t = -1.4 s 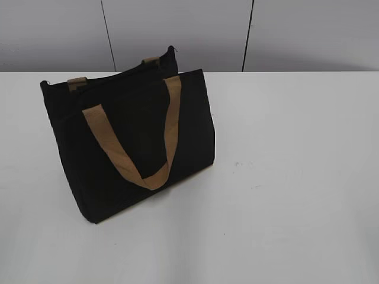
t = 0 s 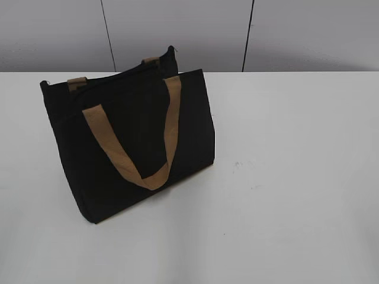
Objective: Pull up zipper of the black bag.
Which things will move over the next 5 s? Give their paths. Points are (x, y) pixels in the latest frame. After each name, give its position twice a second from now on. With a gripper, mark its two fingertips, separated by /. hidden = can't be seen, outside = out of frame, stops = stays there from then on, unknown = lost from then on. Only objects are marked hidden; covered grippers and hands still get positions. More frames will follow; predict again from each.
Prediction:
robot's left gripper: outside outside outside outside outside/(13, 149) (29, 157)/(45, 177) (55, 165)/(67, 187) (68, 151)/(78, 170) (71, 153)/(82, 172) (77, 157)/(84, 171) (80, 163)/(82, 165)

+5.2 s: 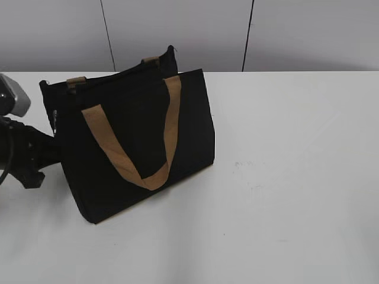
metal zipper pull with ring: (55, 122) (58, 111) (61, 99) (63, 96) (64, 95) (64, 94) (64, 94) (64, 94) (62, 94) (58, 93) (62, 86)
robot's left gripper: (78, 156)/(79, 158) (43, 114)/(44, 116) (16, 83)/(18, 85) (25, 77)/(27, 79) (24, 70)/(26, 72) (22, 68)/(24, 70) (22, 68)/(24, 70) (21, 68)/(23, 70) (20, 69)/(22, 70) (14, 70)/(16, 71) outside
robot's right gripper: outside outside outside outside outside (66, 49)/(75, 29) (62, 86)/(68, 65) (60, 95)/(64, 79) (62, 103)/(65, 89) (64, 99)/(64, 99) (68, 88)/(68, 88)

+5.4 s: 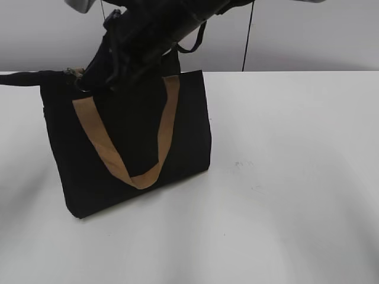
metal zipper pull with ring: (79, 80) (128, 70) (168, 62) (159, 73) stops
robot's left gripper: outside outside outside outside/(11, 121) (10, 95)/(38, 130) outside/(4, 126) outside outside outside outside outside
robot's right gripper: (89, 80)/(89, 80) (135, 70)/(135, 70) (182, 64)/(182, 64) (179, 54)/(188, 41) (193, 65)/(198, 49) (292, 56)/(302, 32) (366, 2)/outside outside outside outside outside

